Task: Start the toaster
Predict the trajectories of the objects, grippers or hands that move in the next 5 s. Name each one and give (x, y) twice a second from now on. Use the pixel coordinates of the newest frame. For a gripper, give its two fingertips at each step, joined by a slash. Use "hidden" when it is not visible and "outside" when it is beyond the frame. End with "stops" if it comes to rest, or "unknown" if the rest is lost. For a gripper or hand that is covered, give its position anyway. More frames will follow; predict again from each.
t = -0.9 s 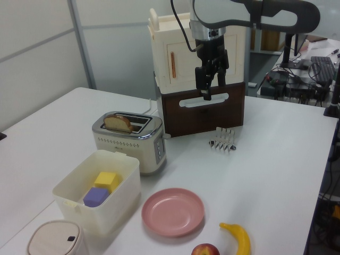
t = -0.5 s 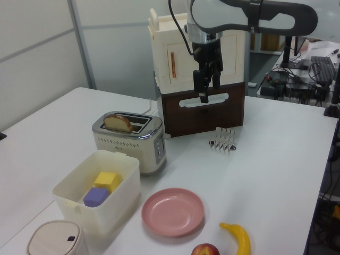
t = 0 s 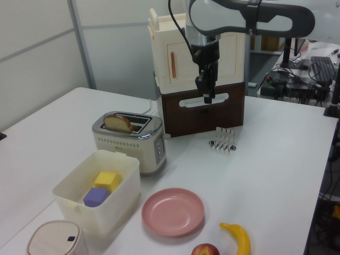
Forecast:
toaster lever: (167, 136) (167, 136) (167, 136) (167, 136) (167, 136) (167, 136) (167, 145) (168, 150) stops
slice of bread: (118, 126) (118, 126) (118, 126) (118, 126) (118, 126) (118, 126) (120, 132) (122, 136) stops
gripper: (212, 97)/(208, 103) (210, 100)/(210, 101) (202, 102)/(202, 102) (184, 110)/(184, 110) (174, 120)/(174, 120) (172, 132)/(171, 132) (170, 141)/(170, 141) (171, 148)/(171, 148) stops

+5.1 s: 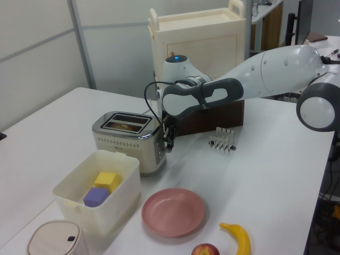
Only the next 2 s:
toaster lever: (168, 150) (167, 137) stops
slice of bread: (122, 136) (119, 127) stops
gripper: (171, 146)/(170, 146) (173, 122)/(172, 122) (184, 118)/(183, 119) (191, 115)/(191, 115) (209, 104)/(209, 106)

